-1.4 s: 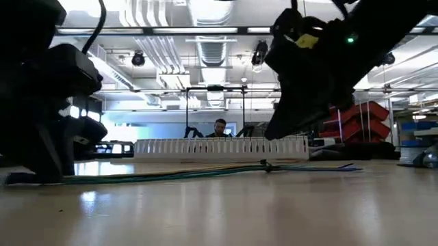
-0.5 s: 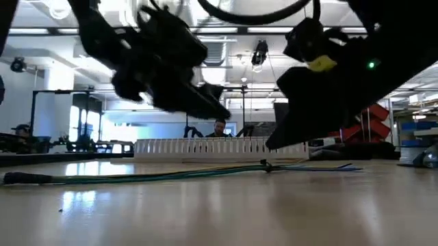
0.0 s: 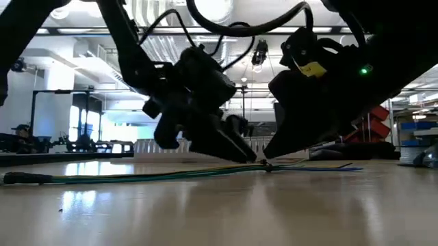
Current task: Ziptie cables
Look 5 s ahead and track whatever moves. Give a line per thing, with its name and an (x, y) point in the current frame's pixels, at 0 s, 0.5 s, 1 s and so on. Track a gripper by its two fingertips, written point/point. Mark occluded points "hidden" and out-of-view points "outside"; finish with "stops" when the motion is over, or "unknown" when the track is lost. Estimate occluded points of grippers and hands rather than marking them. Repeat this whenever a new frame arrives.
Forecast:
black zip tie: (264, 164) (263, 164) (262, 164) (259, 165) (236, 165) (240, 166) (240, 165) (240, 164) (243, 162) (245, 161) (248, 160)
left gripper: (246, 163)/(256, 159) (248, 164)/(257, 161) (250, 165)/(258, 162) (261, 165)/(268, 163) (261, 166)/(267, 163) (257, 166)/(264, 163) (259, 167)/(264, 165) (251, 168)/(255, 165) (257, 161)/(261, 159) (256, 163)/(260, 161) (255, 165)/(259, 163)
right gripper: (268, 159)/(264, 153) (262, 156)/(257, 151) (256, 153)/(251, 148) (252, 150)/(247, 146) (266, 165)/(261, 162) (262, 168)/(257, 165) (268, 169)/(263, 165) (275, 169)/(269, 166) (271, 165)/(266, 162) stops

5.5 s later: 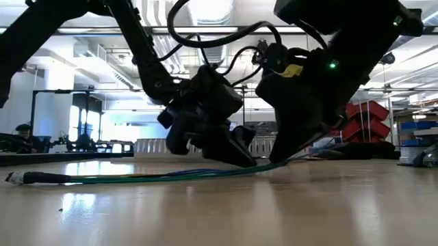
multicolored wire bundle: (188, 175) (186, 175) (187, 176) (188, 176) (188, 176) (188, 175) (188, 175) (186, 175) (177, 155) (166, 129) (181, 14)
white slotted cable duct: (221, 148) (221, 148) (221, 148) (221, 148) (221, 148) (221, 148) (221, 148) (221, 148) (214, 137) (205, 122) (196, 125)
black zip tie: (250, 159) (250, 160) (250, 161) (251, 161) (252, 161) (243, 148) (249, 159) (250, 162) (244, 137) (236, 107) (224, 35)
left gripper: (253, 167)/(257, 165) (253, 167)/(257, 165) (252, 168)/(256, 165) (242, 166)/(250, 164) (229, 164)/(243, 163) (208, 147)/(222, 147) (215, 133)/(223, 130) (220, 137)/(226, 135) (210, 134)/(214, 132) (195, 128)/(199, 126) (184, 133)/(187, 129)
right gripper: (274, 164)/(270, 160) (267, 149)/(263, 145) (274, 164)/(268, 160) (272, 153)/(267, 149) (270, 136)/(264, 133) (288, 165)/(280, 163) (291, 171)/(283, 169) (290, 171)/(283, 170) (287, 140)/(280, 138) (283, 100)/(275, 98) (272, 2)/(266, 1)

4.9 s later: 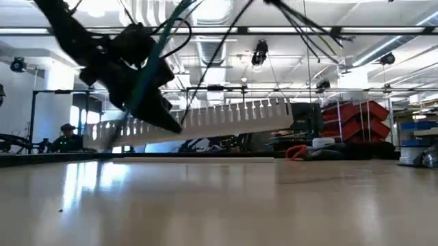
multicolored wire bundle: (179, 17) (188, 3) (229, 10) (200, 26) (171, 42) (142, 58) (150, 72) (146, 70) (139, 69) (156, 78) (189, 93)
white slotted cable duct: (190, 125) (220, 124) (234, 154) stops
black zip tie: (224, 40) (220, 15) (240, 26) (224, 37) (209, 49) (194, 60) (202, 72) (196, 69) (187, 71) (203, 82) (236, 95)
left gripper: (179, 133)/(182, 130) (203, 132)/(207, 128) (214, 139)/(219, 137) (174, 144)/(179, 140) (134, 148)/(138, 144) (94, 152)/(98, 148) stops
right gripper: (272, 2)/(266, 1) outside outside outside outside (189, 36)/(185, 30) (193, 54)/(189, 49) (190, 51)/(186, 45) (182, 50)/(178, 45) (200, 61)/(196, 57) (238, 76)/(233, 72)

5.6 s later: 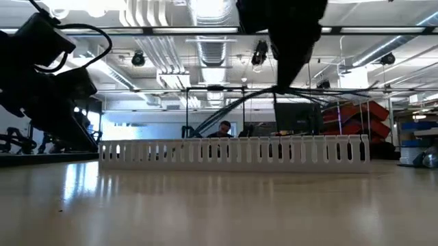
multicolored wire bundle: (229, 111) (235, 121) (237, 127) (238, 131) (238, 135) (238, 139) (237, 143) stops
black zip tie: (276, 111) (279, 123) (278, 129) (276, 135) (275, 137) (270, 140) (260, 140) stops
right gripper: (283, 93)/(279, 91) (288, 107)/(283, 105) (288, 114)/(282, 113) (286, 120)/(281, 119) (287, 124)/(281, 122) (286, 131)/(279, 130) (287, 137)/(279, 136) (296, 132)/(286, 131) (305, 127)/(293, 126) (311, 132)/(302, 131) (315, 131)/(310, 130)

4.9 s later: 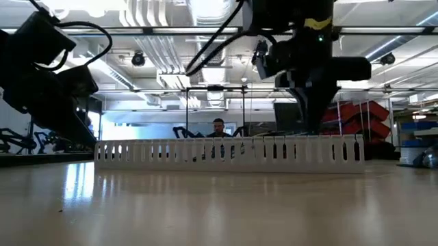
multicolored wire bundle: (238, 146) (240, 133) (239, 138) (238, 145) (238, 145) (238, 147) (238, 147) (236, 150) (236, 150) (236, 151) (235, 156)
white slotted cable duct: (229, 154) (229, 154) (224, 154) (219, 154) stops
black zip tie: (264, 141) (262, 128) (261, 135) (261, 141) (261, 142) (261, 143) (261, 143) (264, 145) (264, 145) (264, 146) (256, 131)
left gripper: (95, 148)/(99, 144) (95, 148)/(99, 144) (93, 146)/(98, 143) (92, 145)/(97, 141) (92, 145)/(97, 141) (92, 144)/(98, 141) (92, 144)/(98, 141) (92, 145)/(98, 141) (91, 147)/(96, 143) (88, 156)/(92, 152) (88, 156)/(92, 152)
right gripper: (315, 137)/(310, 135) (314, 110)/(309, 109) (312, 131)/(307, 129) (308, 139)/(303, 137) (305, 136)/(300, 134) (298, 148)/(292, 146) (298, 136)/(293, 134) (305, 144)/(299, 142) (307, 133)/(302, 131) (324, 139)/(320, 137) (315, 146)/(310, 143)

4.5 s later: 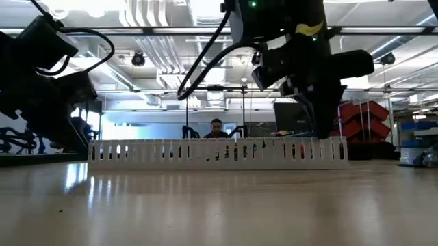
multicolored wire bundle: (236, 151) (235, 156) (235, 156) (235, 156) (235, 156) (238, 159) (234, 160) stops
black zip tie: (264, 146) (256, 131) (256, 131) (256, 131) (256, 131) (261, 133) (256, 131) stops
left gripper: (88, 156)/(92, 152) (88, 156)/(92, 152) (88, 156)/(92, 152) (88, 156)/(92, 152) (88, 156)/(92, 152) (90, 157)/(94, 152) (85, 154)/(89, 150) (105, 131)/(95, 134) (126, 107)/(102, 117) (142, 89)/(114, 108) (153, 92)/(124, 111)
right gripper: (324, 139)/(320, 137) (315, 146)/(310, 143) (317, 136)/(312, 134) (321, 141)/(316, 139) (318, 138)/(313, 136) (333, 153)/(326, 151) (330, 150)/(324, 148) (304, 124)/(298, 121) (277, 97)/(273, 94) (266, 98)/(261, 92) (263, 113)/(254, 106)

